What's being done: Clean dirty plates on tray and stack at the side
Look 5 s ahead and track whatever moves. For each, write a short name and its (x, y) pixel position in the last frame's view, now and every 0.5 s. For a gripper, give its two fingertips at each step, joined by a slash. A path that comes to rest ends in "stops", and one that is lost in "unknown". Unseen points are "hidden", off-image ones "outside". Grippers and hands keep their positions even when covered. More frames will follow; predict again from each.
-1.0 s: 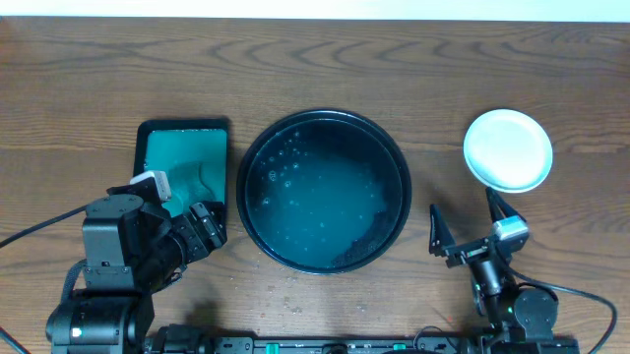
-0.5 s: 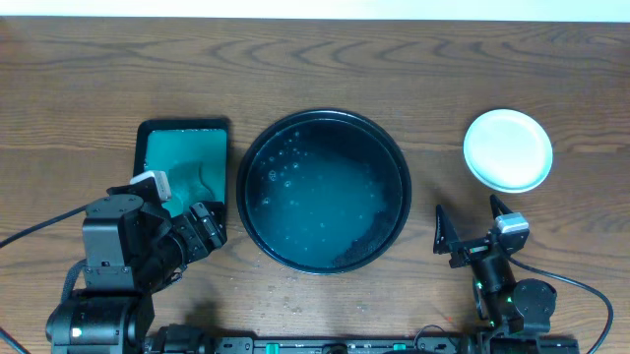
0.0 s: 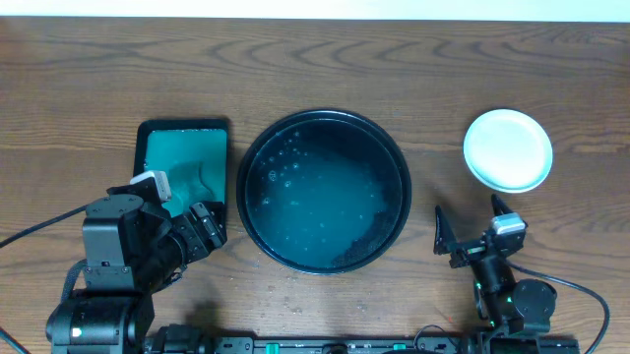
robot's left gripper: (184, 224)/(222, 207) (184, 224)/(221, 207) (184, 224)/(221, 207) (184, 224)/(222, 207) (183, 222)/(222, 209) (186, 172)/(234, 190) (189, 175)/(240, 195) (189, 185)/(237, 201) (194, 197)/(236, 209) (176, 201)/(219, 203) (169, 204)/(210, 200)

